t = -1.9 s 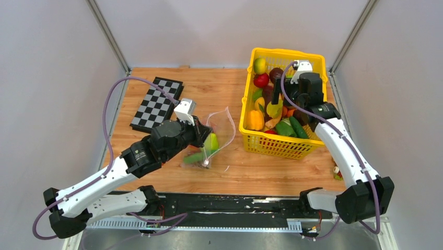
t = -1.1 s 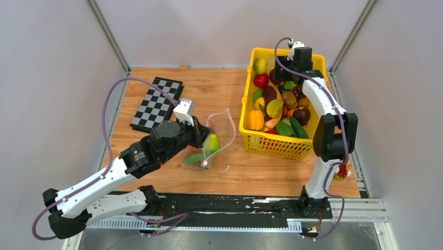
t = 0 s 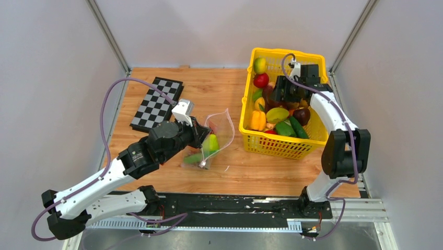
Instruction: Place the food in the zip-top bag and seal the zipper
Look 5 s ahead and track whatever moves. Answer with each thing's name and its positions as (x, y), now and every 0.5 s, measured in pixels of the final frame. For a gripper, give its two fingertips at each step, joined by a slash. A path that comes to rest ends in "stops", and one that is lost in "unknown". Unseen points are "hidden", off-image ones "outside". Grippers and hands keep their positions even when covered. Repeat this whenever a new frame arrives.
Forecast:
dark red apple: (278, 93) (278, 105) (278, 105) (274, 106) (249, 118) (226, 129) (221, 130) (220, 128) (217, 131) (211, 141) (206, 138)
robot's right gripper: (271, 97)/(283, 99) (272, 106)/(284, 105) (275, 104)/(288, 101) (272, 109)/(282, 104) (261, 122)/(266, 111) (227, 136)/(231, 122) (221, 135)/(228, 122) (221, 134)/(228, 121) (217, 133)/(225, 119) (214, 133)/(221, 117) (222, 126)/(231, 110)

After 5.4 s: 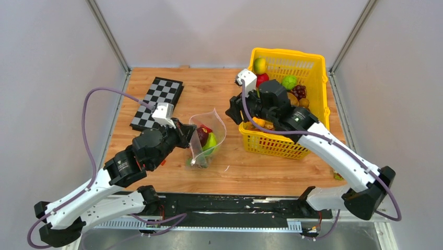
clear zip-top bag: (202, 140) (197, 141) (198, 142) (201, 143) (204, 145) (206, 146) (221, 141) (236, 153) (236, 165) (231, 169) (232, 169)
dark red apple: (200, 136) (193, 137) (193, 136) (195, 137) (197, 140) (199, 141) (213, 129) (223, 145) (220, 164) (215, 171) (215, 172)
yellow plastic basket of toy produce: (285, 104) (285, 104) (295, 104) (303, 104) stops
green pear: (210, 142) (203, 144) (202, 144) (204, 144) (207, 146) (209, 146) (222, 143) (237, 159) (238, 171) (234, 174) (235, 175)
long green cucumber: (200, 158) (195, 160) (195, 161) (196, 162) (198, 162) (200, 162) (221, 158) (245, 169) (249, 179) (245, 181) (245, 182)
pinkish-red peach: (189, 145) (183, 148) (184, 150) (185, 150) (188, 150) (190, 150) (209, 140) (212, 146) (205, 169) (200, 182) (201, 181)
bright red apple: (206, 132) (197, 134) (197, 134) (200, 135) (203, 137) (204, 137) (219, 129) (224, 157) (222, 181) (220, 189) (220, 189)
robot's left gripper: (196, 125)/(196, 125) (191, 125)/(191, 125) (194, 126)/(194, 126) (199, 127)/(199, 127) (207, 129)/(207, 129) (208, 129)/(208, 129) (204, 122)/(218, 135) (185, 114)/(199, 134) (208, 125)/(219, 145) (212, 132)/(221, 151) (220, 137)/(227, 154)
robot's right gripper: (226, 112)/(235, 104) (222, 119)/(231, 112) (234, 122)/(245, 112) (241, 124)/(254, 113) (228, 127)/(239, 111) (226, 122)/(227, 121) (227, 114)/(228, 113) (233, 128)/(233, 127) (232, 140)/(232, 139) (226, 138)/(226, 137) (228, 142)/(227, 141)

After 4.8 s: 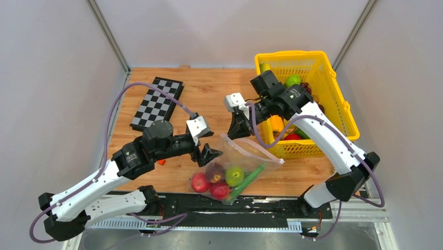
clear zip-top bag: (232, 170) (231, 168) (228, 164) (218, 156) (214, 152) (208, 150) (201, 149) (199, 150) (202, 149) (205, 147) (213, 149)
dark red apple: (215, 173) (216, 171) (213, 169) (207, 161) (202, 159) (195, 158) (186, 156) (182, 155) (187, 154) (192, 152) (204, 152)
green pear: (235, 176) (235, 174) (233, 171) (226, 161) (220, 157) (213, 153) (206, 154) (203, 157) (207, 158) (212, 156) (220, 157)
long green cucumber: (245, 183) (246, 179) (245, 175) (238, 162) (232, 156) (225, 150) (219, 151) (218, 156) (222, 157) (226, 155) (233, 153)
pinkish-red peach: (201, 182) (201, 180) (199, 180) (194, 171) (188, 170) (183, 170) (174, 168) (168, 165) (174, 164) (180, 161) (197, 165)
bright red apple: (219, 191) (220, 187) (219, 185) (213, 175) (208, 171) (203, 169) (194, 168) (188, 169) (194, 169) (200, 167) (215, 168)
robot's left gripper: (214, 134)/(223, 153) (224, 146)/(225, 149) (218, 145)/(218, 145) (211, 141)/(211, 141) (201, 138)/(201, 138) (197, 140)/(197, 140) (184, 136)/(184, 136) (182, 135)/(182, 135) (184, 133)/(184, 133) (185, 131)/(185, 131) (176, 124)/(194, 135)
robot's right gripper: (226, 140)/(226, 139) (227, 141)/(227, 140) (235, 134)/(239, 112) (262, 148)/(275, 129) (252, 155)/(262, 138) (241, 146)/(251, 131) (234, 150)/(241, 134) (233, 144)/(234, 136) (235, 143)/(235, 141) (236, 140)/(236, 139) (230, 137)/(231, 137)

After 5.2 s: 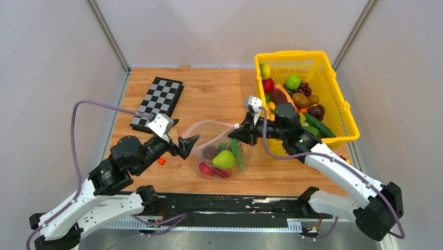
clear zip-top bag: (217, 150) (216, 154) (220, 157) (220, 158) stops
long green cucumber: (237, 153) (237, 153) (238, 159) (238, 161) (240, 161) stops
robot's left gripper: (181, 120)/(200, 135) (223, 114)/(232, 138) (228, 127)/(231, 142) (229, 133)/(229, 133) (230, 136)/(230, 136) (230, 136)/(230, 136) (241, 133)/(242, 142) (246, 134)/(247, 143) (248, 138)/(248, 142) stops
robot's right gripper: (228, 135)/(228, 135) (232, 139)/(232, 138) (236, 141)/(236, 140) (238, 143)/(238, 142) (240, 140)/(240, 139) (240, 140)/(241, 139) (240, 141)/(240, 140) stops

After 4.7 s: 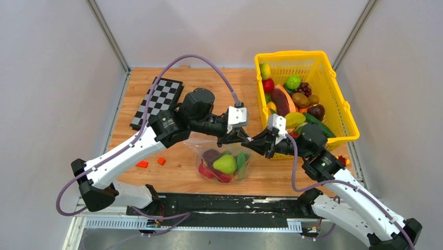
robot's left gripper: (249, 140)/(249, 141) (243, 141)/(243, 142) (231, 140)/(231, 141) (237, 143)/(237, 144) (237, 141)/(237, 142) (227, 139)/(227, 139) (208, 136)/(208, 137) (215, 138)/(215, 139) (215, 137)/(216, 138) (213, 135)/(214, 136) (198, 135)/(199, 136)
robot's right gripper: (241, 143)/(241, 143) (242, 143)/(242, 142) (242, 142)/(243, 141) (239, 147)/(242, 135) (239, 143)/(239, 142) (243, 141)/(243, 140) (241, 140)/(242, 138) (231, 139)/(232, 123) (225, 140)/(224, 130) (223, 135)/(223, 134) (227, 132)/(227, 131)

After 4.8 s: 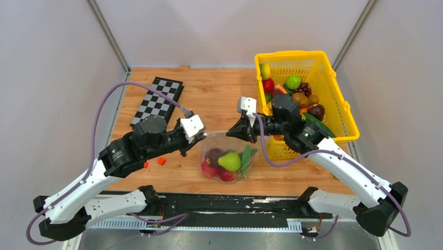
clear zip-top bag: (227, 156) (228, 153) (224, 137) (205, 100) (204, 128) (202, 141) (204, 150) (204, 150) (204, 150) (204, 150) (207, 151)
dark red apple: (215, 157) (215, 154) (213, 140) (196, 96) hidden hidden (199, 137) stops
green pear: (230, 162) (230, 160) (226, 147) (209, 105) hidden (209, 145) (209, 150) stops
long green cucumber: (246, 160) (246, 158) (241, 147) (223, 112) (220, 137) (222, 148) (221, 155) stops
pinkish-red peach: (209, 169) (210, 165) (207, 150) (192, 106) (196, 111) (195, 117) (193, 123) stops
bright red apple: (228, 173) (227, 171) (223, 157) (206, 113) hidden hidden (208, 130) stops
robot's left gripper: (204, 134)/(205, 135) (195, 135)/(195, 136) (176, 116)/(194, 134) (171, 114)/(191, 130) (150, 111)/(173, 121) (146, 111)/(169, 119) (160, 114)/(184, 119) (169, 129)/(189, 129) (177, 136)/(195, 136) (179, 137)/(197, 138) (185, 144)/(201, 145)
robot's right gripper: (227, 133)/(227, 132) (227, 131)/(227, 131) (223, 119)/(223, 118) (200, 75)/(201, 74) (189, 140)/(189, 139) (193, 152)/(194, 146) (206, 136)/(213, 129) (216, 136)/(227, 131) (232, 126)/(248, 121) (233, 128)/(247, 124) (214, 140)/(222, 138)

